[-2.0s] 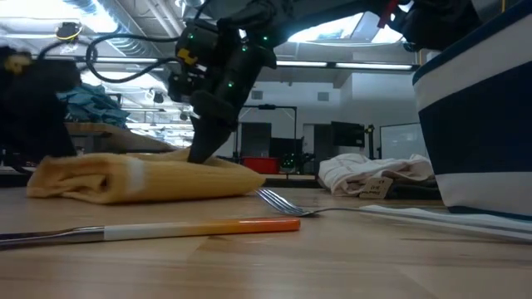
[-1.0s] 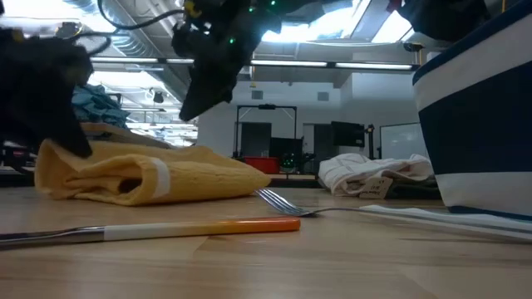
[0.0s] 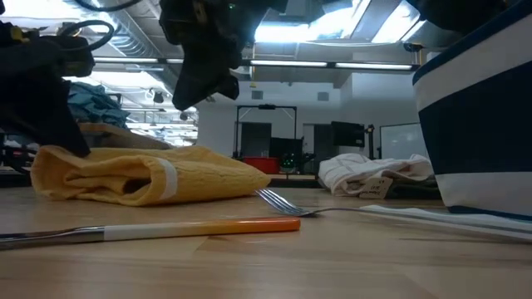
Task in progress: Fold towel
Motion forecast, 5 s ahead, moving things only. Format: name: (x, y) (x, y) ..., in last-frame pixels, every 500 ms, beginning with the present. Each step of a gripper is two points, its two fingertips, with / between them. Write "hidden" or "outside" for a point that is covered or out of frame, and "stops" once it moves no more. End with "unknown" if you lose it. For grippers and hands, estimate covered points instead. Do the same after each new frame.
robot's left gripper: (81, 159)/(85, 155) (102, 155)/(109, 152) (126, 116)/(130, 110) (132, 96)/(133, 89) (133, 101)/(134, 97) (130, 104)/(131, 100) (123, 111)/(120, 110) (101, 121)/(93, 117) (94, 123)/(84, 117) stops
robot's right gripper: (177, 103)/(179, 107) (210, 125)/(213, 128) (212, 101)/(214, 105) (207, 106)/(210, 109) (190, 95)/(199, 105) (168, 83)/(193, 103) (145, 67)/(171, 89) (131, 47)/(157, 71) (113, 23)/(143, 51) (112, 17)/(143, 47) (107, 11)/(137, 42)

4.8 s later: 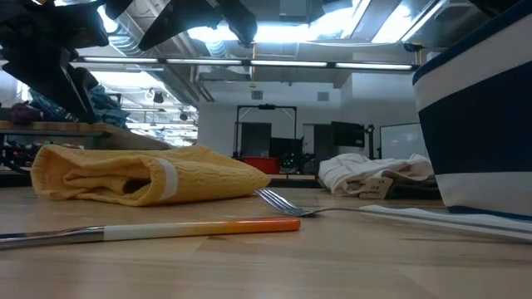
robot's left gripper: (94, 123)/(84, 117) (94, 123)/(84, 117) (96, 123)/(85, 118) (110, 130)/(102, 128) (97, 127)/(84, 119) (96, 128)/(83, 120) (96, 127)/(84, 120) (96, 127)/(84, 120) (96, 127)/(84, 120) (91, 131)/(78, 124) (91, 131)/(78, 124)
robot's right gripper: (112, 17)/(142, 47) (107, 11)/(137, 42) (114, 15)/(143, 45) (114, 15)/(143, 45) (114, 15)/(143, 45) (111, 10)/(141, 41) outside/(137, 23) (108, 10)/(143, 45) (98, 46)/(133, 81) (118, 82)/(150, 111) (116, 79)/(149, 107)

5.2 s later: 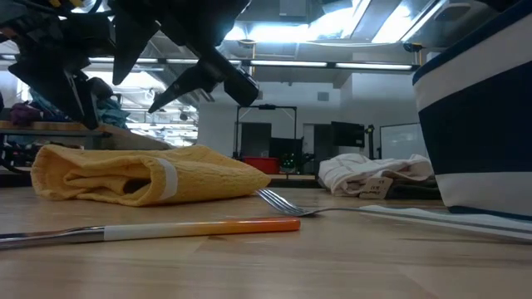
robot's left gripper: (94, 129)/(81, 122) (95, 130)/(83, 122) (93, 131)/(85, 122) (94, 131)/(86, 122) (96, 131)/(89, 123) (95, 131)/(90, 122) (65, 146)/(57, 141) (84, 149)/(79, 141) (114, 163)/(116, 157) (118, 156)/(115, 146) (100, 151)/(87, 140)
robot's right gripper: (119, 82)/(152, 109) (125, 90)/(158, 112) (125, 92)/(159, 113) (125, 92)/(159, 112) (125, 91)/(159, 112) (124, 92)/(157, 114) (167, 140)/(198, 154) (207, 162)/(242, 170) (244, 163)/(278, 167) (247, 164)/(279, 167) (177, 134)/(202, 138)

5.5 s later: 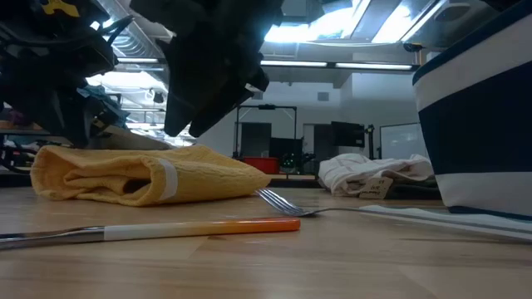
yellow towel: (147, 175) (147, 175) (147, 175) (146, 175) (143, 175) (138, 173) (130, 172) (119, 173) (128, 164) (162, 120) (209, 96)
robot's left gripper: (81, 147)/(60, 136) (102, 149)/(87, 140) (127, 149)/(124, 144) (127, 161)/(132, 156) (127, 170)/(133, 165) (113, 198)/(115, 196) (107, 198)/(107, 191) (103, 195)/(102, 191) (137, 173)/(137, 173) (176, 133)/(175, 132) (219, 102)/(219, 101)
robot's right gripper: (170, 133)/(193, 135) (199, 147)/(224, 147) (208, 156)/(239, 161) (214, 169)/(249, 177) (188, 187)/(224, 201) (180, 185)/(213, 201) (167, 170)/(196, 189) (173, 190)/(190, 201) (164, 167)/(169, 171) (200, 132)/(202, 134) (236, 114)/(238, 114)

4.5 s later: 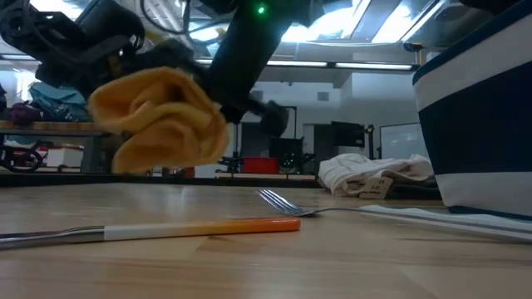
yellow towel: (159, 121) (206, 98) (285, 93) (342, 107) (373, 136) (372, 159) stops
robot's left gripper: (172, 137)/(172, 137) (216, 100)/(216, 100) (289, 94)/(289, 94) (329, 101)/(329, 101) (357, 126)/(357, 126) (350, 163)/(351, 163) (344, 177)/(349, 174) (341, 175)/(349, 169) (338, 180)/(346, 173) (335, 174)/(343, 166) (318, 156)/(325, 149)
robot's right gripper: (196, 134)/(199, 136) (233, 113)/(235, 114) (315, 99)/(317, 99) (366, 108)/(367, 108) (396, 135)/(398, 135) (391, 169)/(392, 169) (389, 172)/(396, 171) (388, 173)/(402, 169) (406, 160)/(416, 153) (411, 158)/(420, 151) (404, 155)/(414, 148)

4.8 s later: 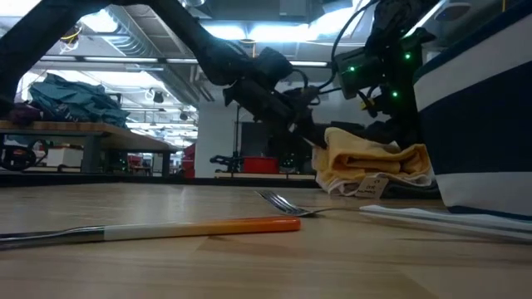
yellow towel: (372, 158) (371, 158) (371, 158) (371, 159) (371, 160) (370, 161) (366, 162) (357, 162) (296, 159) (241, 155) (232, 152)
white towel with tag: (375, 180) (375, 180) (375, 180) (375, 180) (375, 180) (373, 180) (368, 181) (361, 181) (302, 178) (248, 176) (238, 175)
dark gray towel: (401, 189) (401, 189) (401, 189) (401, 189) (401, 189) (400, 189) (398, 189) (392, 188) (332, 187) (277, 186) (267, 185)
robot's left gripper: (319, 155)/(326, 148) (326, 136)/(332, 127) (325, 118)/(331, 109) (350, 89)/(356, 81) (357, 104)/(364, 96) (370, 139)/(378, 132) (353, 171)/(362, 165) (343, 186)/(353, 180) (300, 184)/(308, 182) (241, 179)/(247, 178) (251, 123)/(254, 119)
robot's right gripper: (411, 159)/(421, 153) (392, 136)/(401, 131) (390, 135)/(397, 129) (390, 109)/(399, 105) (387, 81)/(397, 77) (378, 81)/(389, 79) (376, 87)/(387, 85) (379, 99)/(388, 99) (384, 104)/(394, 103) (356, 94)/(366, 95) (325, 110)/(334, 112)

